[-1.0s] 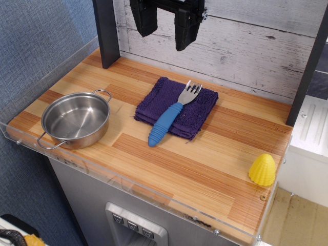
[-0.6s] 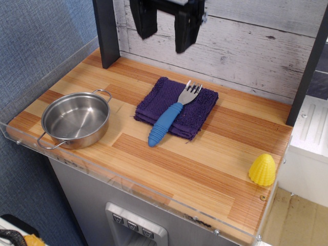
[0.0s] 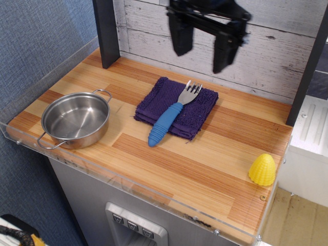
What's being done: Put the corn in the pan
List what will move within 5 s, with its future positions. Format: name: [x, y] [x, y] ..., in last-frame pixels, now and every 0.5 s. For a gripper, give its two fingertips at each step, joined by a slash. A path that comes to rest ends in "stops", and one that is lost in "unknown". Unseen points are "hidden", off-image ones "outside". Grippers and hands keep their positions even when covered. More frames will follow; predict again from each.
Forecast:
yellow toy corn: [263, 170] [263, 170] [263, 170] [263, 170] [263, 170] [263, 170] [262, 169] [258, 166] [255, 147] [207, 105] [128, 65]
black robot gripper: [182, 53]/[220, 71] [220, 91]/[256, 114] [235, 115]/[269, 142] [234, 133]/[267, 161] [236, 143]/[268, 172] [239, 149]/[269, 177] [244, 154]/[268, 178] [247, 156]/[264, 173] [244, 137]/[261, 152] [192, 96]/[210, 107] [110, 58]/[129, 64]

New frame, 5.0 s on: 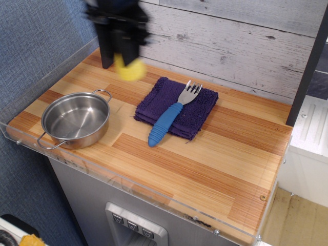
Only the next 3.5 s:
yellow toy corn: [128, 65] [103, 81] [78, 96] [74, 112] [73, 123] [74, 127] stops
black robot gripper: [110, 58]/[129, 64] [86, 74]/[103, 80] [63, 90]/[77, 96] [55, 102]/[73, 110] [49, 106]/[72, 117] [56, 82]/[84, 94] [72, 39]/[102, 52] [94, 19]/[123, 32]

